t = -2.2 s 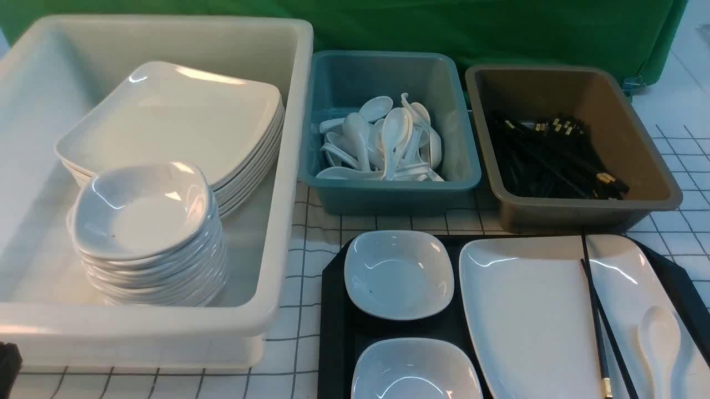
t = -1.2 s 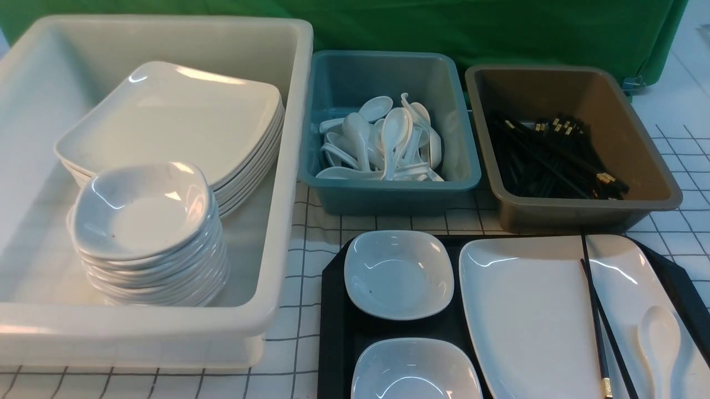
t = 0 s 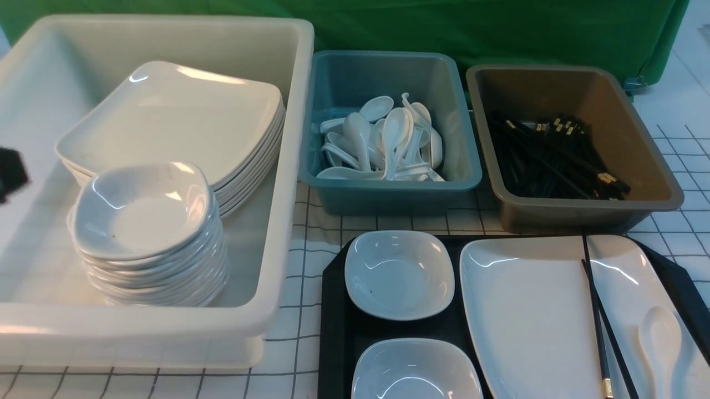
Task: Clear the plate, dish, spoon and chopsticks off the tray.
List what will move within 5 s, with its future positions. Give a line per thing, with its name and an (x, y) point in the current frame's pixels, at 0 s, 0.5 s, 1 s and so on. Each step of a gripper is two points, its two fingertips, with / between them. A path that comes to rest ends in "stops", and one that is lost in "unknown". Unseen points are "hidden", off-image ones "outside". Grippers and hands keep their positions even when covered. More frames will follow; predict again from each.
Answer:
white soup spoon: (660, 352) (660, 352) (660, 352) (660, 352) (639, 348) (518, 160) (435, 70) (411, 128) (406, 140) stops
robot's left gripper: (5, 163)/(7, 162) (186, 243)/(186, 243) (473, 368)/(473, 368) (534, 341)/(534, 341) (528, 334)/(529, 335) (366, 93)/(367, 93) (312, 121)/(313, 121) (376, 140)/(377, 140) (404, 318)/(405, 318) (415, 346)/(416, 347) (415, 348)/(416, 349)
robot's right gripper: outside outside (661, 373)/(709, 372) (631, 386)/(676, 386) (651, 378)/(664, 378) (545, 129)/(555, 130) (411, 81)/(427, 84) (532, 75)/(536, 74) (601, 311)/(641, 301) (589, 358)/(630, 351) (617, 367)/(627, 365)

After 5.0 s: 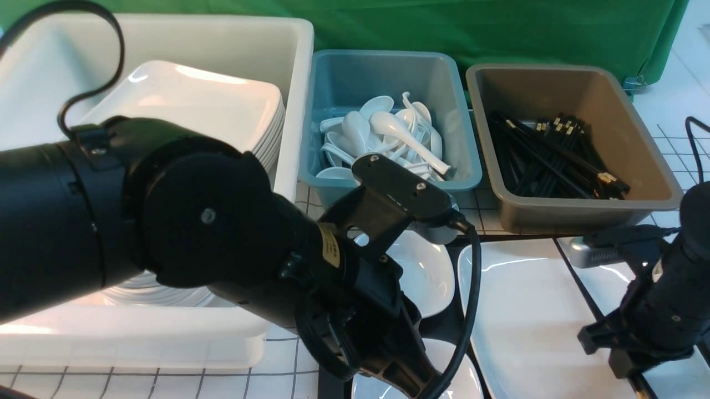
pair of black chopsticks: (603, 324) (624, 280) (635, 134) (597, 119) (556, 153) (546, 154) stops
small white dish: (417, 385) (417, 385) (417, 385) (417, 385) (417, 385) (417, 385) (417, 385) (417, 385) (405, 393) (327, 327) (233, 242)
robot's left gripper: (415, 348)/(416, 349) (429, 321)/(430, 321) (488, 103)/(489, 104) (458, 127)/(459, 128) (411, 255)/(412, 256) (391, 325)/(392, 327) (376, 338)/(396, 369) (369, 345)/(391, 382) (375, 364)/(383, 376) (421, 273)/(423, 275) (204, 58)/(207, 58)
robot's right gripper: (617, 367)/(627, 365) (650, 361)/(661, 358) (630, 146)/(641, 145) (574, 96)/(583, 96) (580, 140)/(603, 137) (698, 113)/(699, 113) outside outside outside outside (636, 134)/(636, 134)

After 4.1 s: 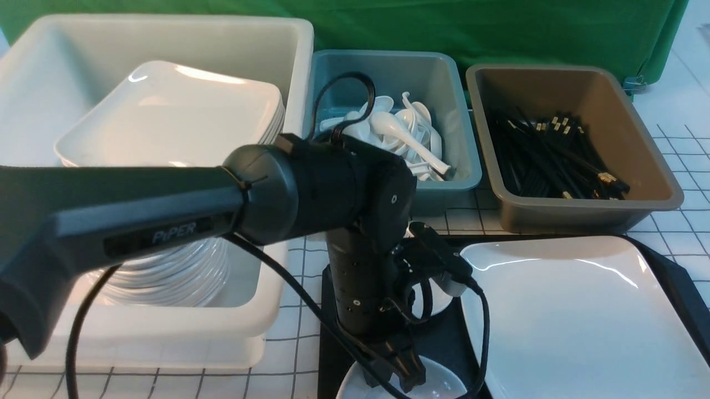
small white dish: (403, 396) (308, 310) (214, 225) (139, 161) (138, 187) (138, 207) (141, 207) (142, 207) hidden (140, 207) (138, 208)
small white dish: (399, 275) (399, 275) (399, 275) (399, 275) (399, 275) (399, 275) (399, 275) (398, 268) (398, 240) (260, 157) (160, 141)
robot's left gripper: (375, 364)/(380, 372) (419, 235)/(421, 238) (136, 59)/(139, 59) (81, 177)/(83, 175) (28, 185)/(72, 170) (329, 166)/(330, 167) (395, 296)/(413, 335) (401, 294)/(412, 325) (420, 294)/(422, 296) (342, 115)/(344, 117) (131, 158)/(133, 159)
robot's right gripper: outside outside (569, 146)/(569, 146) (401, 168)/(401, 167) (471, 151)/(471, 150) (622, 182)/(623, 181) outside outside outside (656, 141)/(657, 140) (395, 93)/(396, 93)

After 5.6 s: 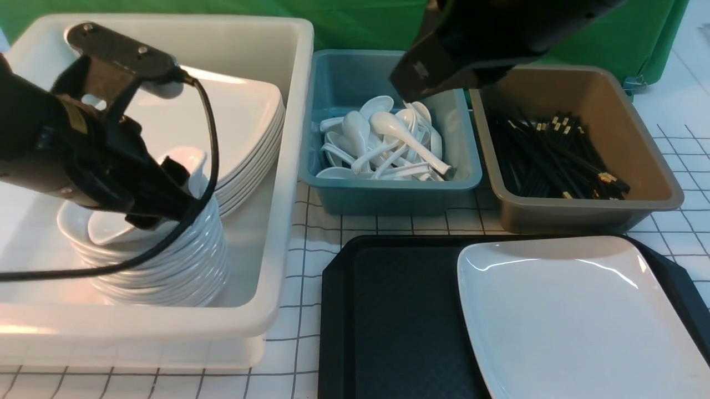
small white dish: (148, 196) (142, 198) (137, 200) stops
large white square plate: (585, 329) (585, 329) (585, 329) (585, 329) (590, 344) (578, 323) (545, 218) (351, 75) (171, 33) (146, 75) (159, 102)
robot's left gripper: (148, 185)/(183, 201) (225, 125)/(259, 135) (451, 236)/(461, 240) (448, 247)/(492, 265) (477, 269)/(495, 277) (507, 229)/(511, 231) (508, 106)/(510, 107) outside outside (28, 45)/(30, 43) (46, 102)/(60, 89)
robot's right gripper: (403, 86)/(405, 85) (629, 50)/(632, 49) outside outside outside outside outside (706, 102)/(706, 102) (460, 81)/(460, 81) (336, 63)/(336, 63) (335, 64)/(335, 63)

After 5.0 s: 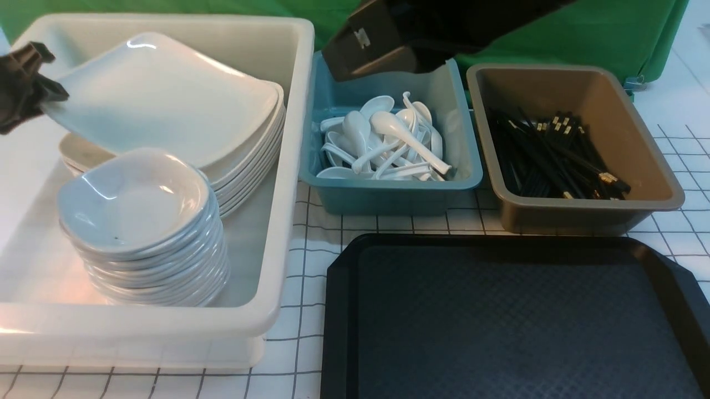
large white square plate: (159, 102) (173, 126) stops
robot's left gripper: (46, 102)/(60, 89) (29, 110)/(64, 90) outside (140, 49)/(140, 49) (107, 307)/(108, 307) (101, 295)/(102, 296) (86, 287)/(88, 288) (2, 334)/(4, 334) (12, 352)/(15, 352) stops
robot's right gripper: (335, 64)/(335, 63) (336, 67)/(336, 67) outside outside outside outside outside outside outside outside outside

